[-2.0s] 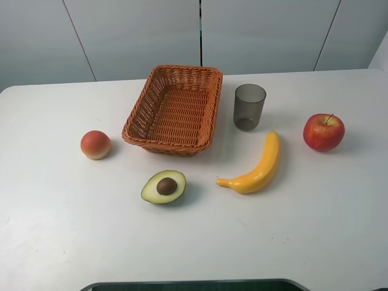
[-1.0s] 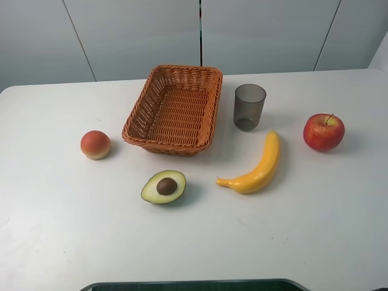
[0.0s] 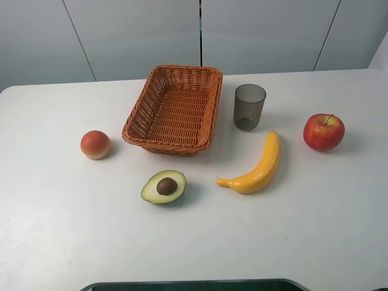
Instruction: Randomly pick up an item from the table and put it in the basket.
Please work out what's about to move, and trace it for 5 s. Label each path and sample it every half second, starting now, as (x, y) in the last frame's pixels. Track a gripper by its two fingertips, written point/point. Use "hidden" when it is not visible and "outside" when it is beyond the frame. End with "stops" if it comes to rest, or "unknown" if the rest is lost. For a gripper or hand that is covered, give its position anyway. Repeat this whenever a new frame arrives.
black robot gripper: outside outside outside (323, 96)/(359, 55) (213, 203)/(227, 130) (178, 225)/(181, 158) (173, 231)/(170, 167) (178, 234)/(167, 173) (167, 227)/(153, 171) (174, 220)/(150, 171) (171, 212)/(146, 167)

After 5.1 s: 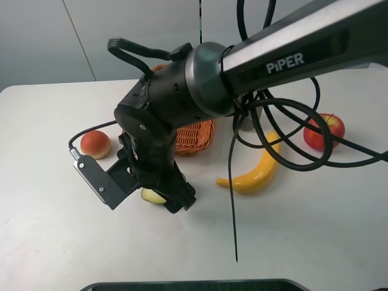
halved avocado with pit: (164, 187) (164, 187) (163, 187) (163, 186) (163, 186) (162, 181) (162, 172) (163, 162) (170, 147) (175, 130) (170, 117)
black robot gripper: (170, 210)/(145, 166) (172, 215)/(148, 170) (173, 215)/(151, 173) (172, 210)/(153, 174) (172, 206)/(156, 174) (173, 199)/(158, 170) (176, 190)/(160, 160) (178, 180)/(162, 151) (184, 167)/(170, 137) (185, 150)/(179, 120) (178, 135)/(175, 107)

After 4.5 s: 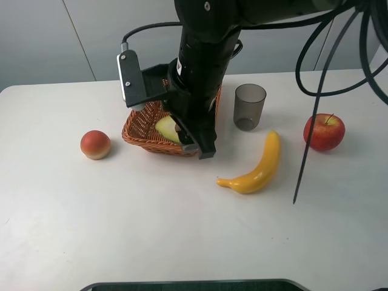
halved avocado with pit: (175, 130) (171, 117) (166, 104) (166, 107) (166, 114) (159, 125) stops
black robot gripper: (186, 150)/(179, 120) (178, 136)/(175, 108) (171, 122)/(171, 96) (172, 121)/(171, 96) (174, 121)/(173, 98) (171, 104)/(184, 95) (228, 87)/(266, 79) outside outside outside outside

